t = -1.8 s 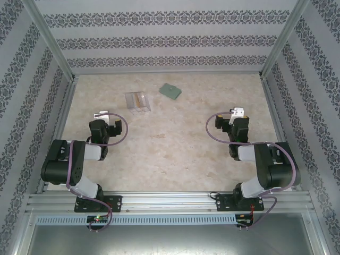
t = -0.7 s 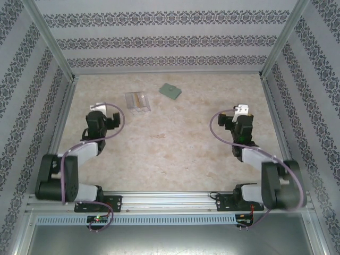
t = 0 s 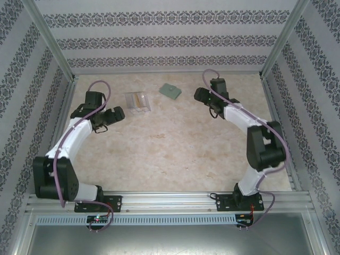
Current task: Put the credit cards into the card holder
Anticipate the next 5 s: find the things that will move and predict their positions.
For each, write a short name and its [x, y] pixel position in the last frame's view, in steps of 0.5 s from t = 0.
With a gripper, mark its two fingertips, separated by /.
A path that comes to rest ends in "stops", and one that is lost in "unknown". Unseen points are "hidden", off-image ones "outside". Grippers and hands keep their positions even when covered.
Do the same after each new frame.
robot's left gripper: [104, 122]/[121, 116] [111, 127]/[127, 121] [110, 127]/[126, 121] stops
robot's right gripper: [199, 94]/[210, 99] [180, 94]/[186, 99] [173, 95]/[179, 100] [177, 81]/[182, 87] [177, 90]/[181, 95] [174, 89]/[177, 95] [174, 90]/[177, 96] [176, 95]/[180, 101] [173, 90]/[177, 97] [174, 91]/[177, 98] [175, 95]/[175, 97]

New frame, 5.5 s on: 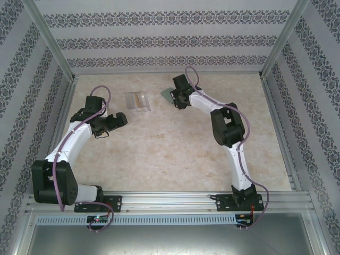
green card holder wallet: [171, 96] [169, 128] [164, 136] [165, 136] [165, 136] [163, 136] [163, 135] [164, 136] [164, 135] stops
robot's left gripper: [108, 129]/[124, 122] [117, 134]/[132, 126] [128, 140]/[143, 133] [144, 141]/[154, 137] [150, 140]/[156, 137] [153, 140]/[158, 137] [156, 137]/[156, 137] [153, 135]/[161, 133] [155, 139]/[161, 137] [159, 136]/[159, 136] [158, 138]/[158, 138]
robot's right gripper: [176, 99]/[176, 100] [175, 130]/[175, 131] [165, 136]/[174, 142] [172, 134]/[181, 134] [166, 137]/[173, 138] [167, 141]/[170, 141] [167, 141]/[170, 141] [169, 138]/[176, 140] [169, 138]/[174, 140] [168, 137]/[170, 138] [162, 136]/[168, 136]

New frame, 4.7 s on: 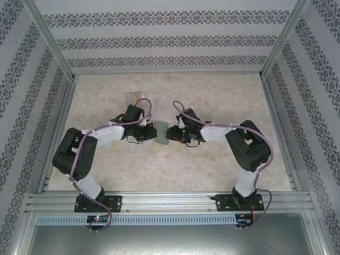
green card holder wallet: [161, 133] [162, 135] [164, 135] [166, 136] [170, 141] [164, 143] [168, 142] [170, 142] [171, 144] [174, 144] [178, 143]
robot's left gripper: [157, 136]/[157, 136] [158, 137]/[158, 137] [159, 137]/[160, 137] [159, 138]/[162, 137] [153, 142]/[163, 138] [152, 143]/[163, 139] [148, 144]/[159, 141] [151, 143]/[162, 139] [152, 142]/[163, 138] [152, 143]/[163, 139] [155, 144]/[166, 141]
robot's right gripper: [167, 136]/[173, 138] [161, 136]/[168, 136] [166, 133]/[168, 133] [186, 138]/[187, 138] [183, 140]/[183, 140] [169, 138]/[170, 138] [179, 139]/[180, 139] [176, 133]/[176, 133] [175, 134]/[176, 134] [194, 137]/[194, 138] [202, 141]/[202, 141]

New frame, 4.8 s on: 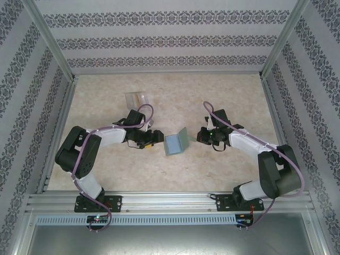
robot's left gripper: [154, 145]/[164, 141] [159, 143]/[168, 140] [163, 145]/[169, 143] [163, 145]/[169, 143] [163, 145]/[169, 143] [162, 144]/[171, 142] [165, 142]/[169, 141] [167, 136]/[170, 135] [169, 136]/[170, 136] [169, 136]/[171, 136] [169, 137]/[172, 135]
robot's right gripper: [198, 139]/[198, 139] [204, 143]/[204, 143] [202, 143]/[205, 144] [201, 129]/[210, 131] [181, 140]/[190, 139] [188, 142]/[193, 143] [187, 141]/[190, 141] [184, 140]/[186, 140] [183, 140]/[185, 140] stops

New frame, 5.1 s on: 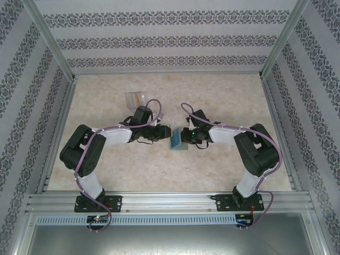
robot's left gripper: [169, 137]/[173, 135] [166, 138]/[172, 136] [167, 139]/[168, 139] [168, 139]/[168, 139] [164, 141]/[170, 139] [165, 141]/[168, 140] [166, 140]/[168, 140] [166, 140]/[168, 140] [166, 141]/[167, 141] [164, 143]/[170, 141] [159, 140]/[166, 136]
robot's right gripper: [181, 139]/[183, 140] [181, 139]/[183, 140] [186, 140]/[193, 141] [185, 139]/[192, 140] [183, 142]/[190, 143] [182, 143]/[189, 144] [182, 144]/[189, 145] [183, 143]/[188, 145] [179, 143]/[185, 144] [175, 138]/[180, 140] [169, 137]/[174, 139]

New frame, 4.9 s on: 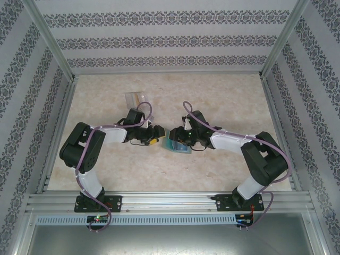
robot's right gripper: [170, 137]/[175, 140] [177, 133]/[183, 136] [181, 140]/[189, 143] [181, 141]/[189, 144] [177, 138]/[184, 141] [180, 140]/[188, 143] [181, 141]/[188, 144] [178, 141]/[185, 144] [174, 138]/[180, 142] [166, 139]/[172, 143] [171, 136]/[177, 139]

